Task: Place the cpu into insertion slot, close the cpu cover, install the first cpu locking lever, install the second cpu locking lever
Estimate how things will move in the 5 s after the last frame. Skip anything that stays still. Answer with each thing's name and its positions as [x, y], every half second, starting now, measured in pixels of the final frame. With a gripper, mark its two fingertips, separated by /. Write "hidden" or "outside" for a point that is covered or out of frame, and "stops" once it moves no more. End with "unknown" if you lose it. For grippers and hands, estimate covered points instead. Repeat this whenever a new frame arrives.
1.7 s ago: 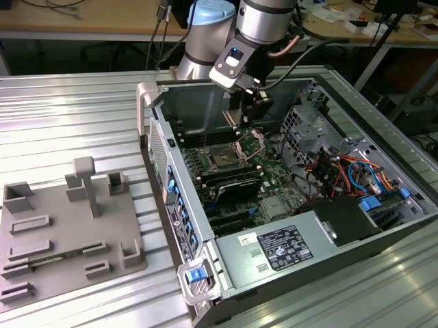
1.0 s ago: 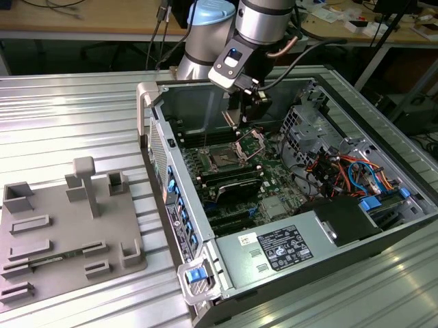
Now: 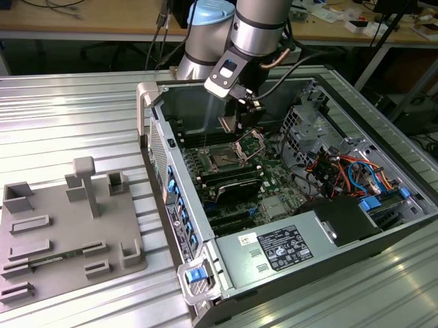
square CPU chip: [231, 123] [229, 126] [227, 129] [226, 133] [225, 136] [224, 137] [224, 138] [224, 141] [223, 143] [223, 146] [223, 148]
gripper: [239, 130]/[231, 115] [238, 133]/[229, 118] [236, 136]/[228, 121] [235, 139]/[226, 124] [233, 142]/[225, 128] [232, 144]/[224, 129] [232, 144]/[224, 129] [231, 147]/[223, 132] [232, 150]/[224, 135] [231, 152]/[224, 137] [231, 153]/[223, 138]

